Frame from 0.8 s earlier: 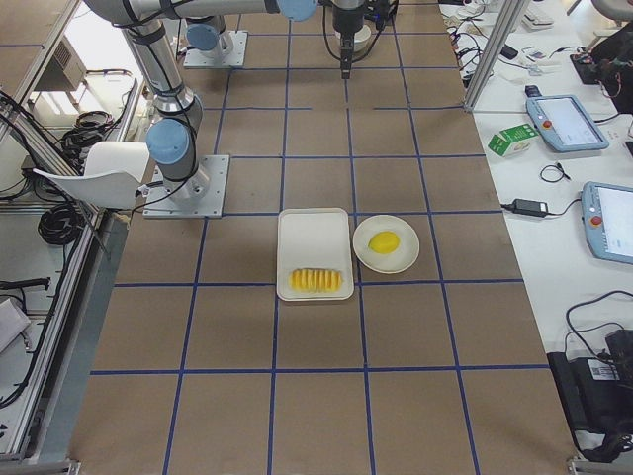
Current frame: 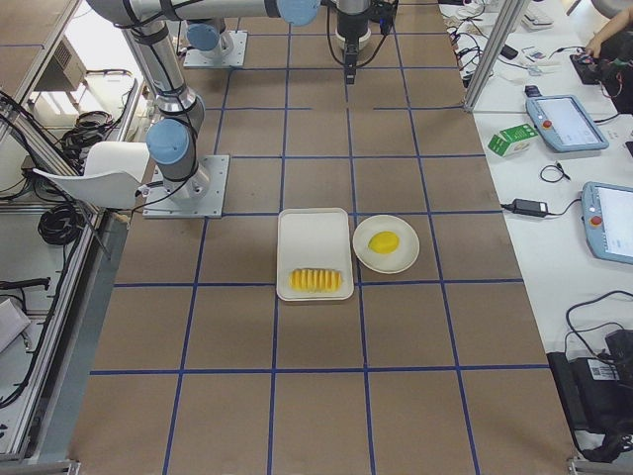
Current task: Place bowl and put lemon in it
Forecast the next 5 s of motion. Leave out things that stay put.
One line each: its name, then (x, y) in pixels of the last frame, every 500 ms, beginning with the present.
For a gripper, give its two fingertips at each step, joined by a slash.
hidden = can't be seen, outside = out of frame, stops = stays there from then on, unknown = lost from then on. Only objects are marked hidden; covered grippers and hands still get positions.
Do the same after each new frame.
white bowl: (353, 37) (353, 37) (353, 37) (353, 37) (353, 37) (353, 36) (354, 33) (354, 40) (353, 64) (351, 86) (350, 97)
yellow lemon: (384, 242) (384, 242) (384, 242) (384, 242) (384, 242) (383, 238) (378, 221) (372, 192) (360, 141) (349, 93) (348, 73)
right gripper: (350, 84)/(350, 76) (360, 131)/(360, 122) (371, 179)/(371, 168) (380, 214)/(379, 201) (387, 238)/(386, 222) (391, 249)/(389, 232) (387, 229)/(385, 215) (378, 198)/(377, 186) (363, 147)/(362, 134) (350, 99)/(350, 87) (349, 79)/(349, 67)
left gripper: outside outside outside outside outside (345, 29)/(340, 28) (350, 24)/(348, 22) (353, 29)/(352, 26) (353, 53)/(352, 50) (352, 71)/(352, 68) (354, 47)/(354, 43)

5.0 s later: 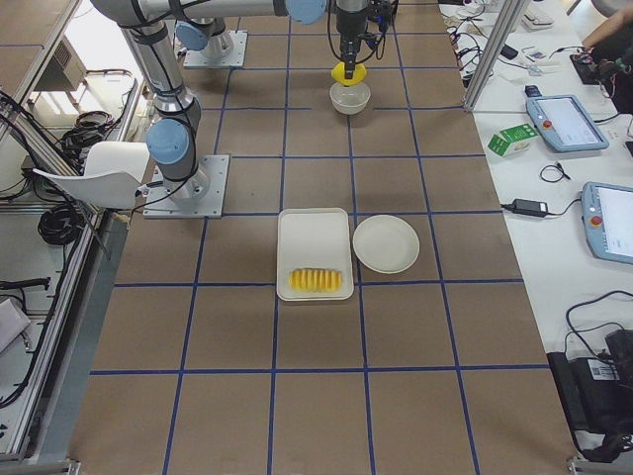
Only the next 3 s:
yellow lemon: (348, 73) (347, 70) (350, 78) (354, 91) (352, 96) stops
right gripper: (349, 79)/(349, 67) (349, 76)/(349, 65) (352, 83)/(352, 73) (357, 95)/(356, 86) (355, 101)/(354, 91) (351, 96)/(350, 86) (342, 74)/(342, 64)

